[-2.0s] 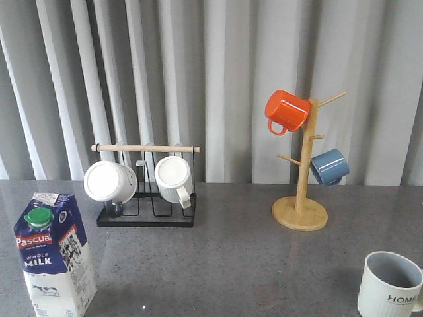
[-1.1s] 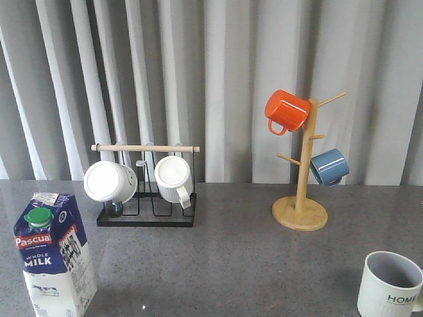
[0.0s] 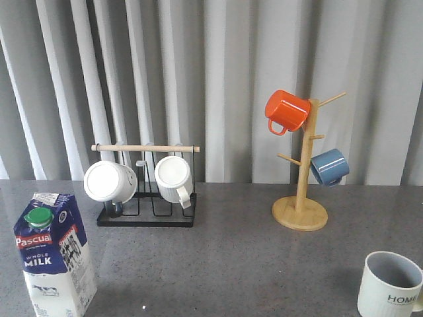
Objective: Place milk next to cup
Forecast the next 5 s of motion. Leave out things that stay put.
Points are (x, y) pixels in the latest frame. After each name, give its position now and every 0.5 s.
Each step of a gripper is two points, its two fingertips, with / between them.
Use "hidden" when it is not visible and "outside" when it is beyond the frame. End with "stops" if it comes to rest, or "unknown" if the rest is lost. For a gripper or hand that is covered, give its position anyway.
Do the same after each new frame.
white HOME mug: (392, 286) (392, 286) (392, 286) (392, 286) (392, 286) (392, 286) (392, 286) (395, 285) (364, 281) (313, 274) (289, 273)
robot's right gripper: outside outside outside outside outside outside outside outside (418, 280)/(420, 280) (338, 273)/(340, 273) (319, 264)/(321, 264)

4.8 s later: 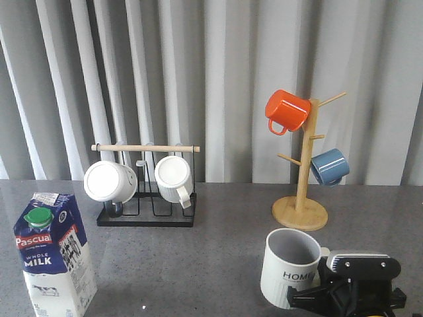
white HOME mug: (293, 268) (283, 281) (282, 282) stops
robot's right gripper: (322, 267)/(324, 267) (311, 280)/(312, 280) (309, 279)/(310, 279) (300, 287)/(315, 285) (306, 292)/(325, 288) (306, 294)/(326, 286) (380, 289)/(406, 281) outside outside outside outside

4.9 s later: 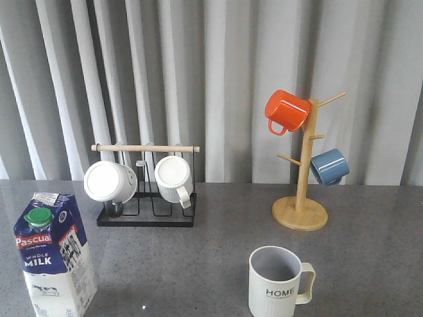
robot's left gripper: outside outside outside outside outside outside outside/(42, 258) (9, 245)/(56, 248) (13, 226)/(60, 227) (16, 225)/(63, 226) (32, 221)/(73, 222)

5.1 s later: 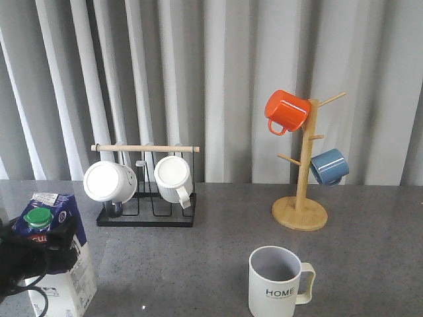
blue and white milk carton: (56, 256) (57, 256) (46, 241) (106, 234) (166, 227) (193, 230) (198, 240) (205, 242) (207, 250) stops
robot's left gripper: (38, 217)/(75, 219) (49, 219)/(71, 220) (29, 201)/(53, 201) (59, 182)/(82, 183) (148, 170)/(169, 171) (173, 189)/(195, 190) (188, 201)/(211, 201) (202, 200)/(226, 201) (199, 211)/(222, 211) (197, 214)/(220, 213) (197, 214)/(220, 214)

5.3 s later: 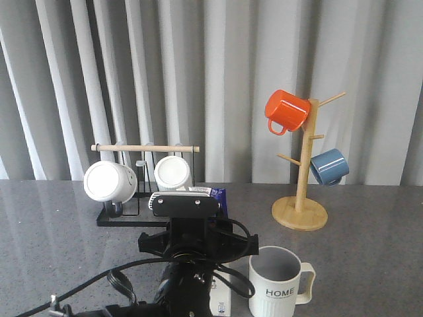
robot's left gripper: (197, 214)/(221, 214) (202, 215)/(225, 216) (195, 222)/(236, 224) (190, 205)/(234, 207) (179, 135)/(224, 136) (127, 64)/(128, 64) (87, 38)/(87, 38) (104, 91)/(104, 91) outside outside outside

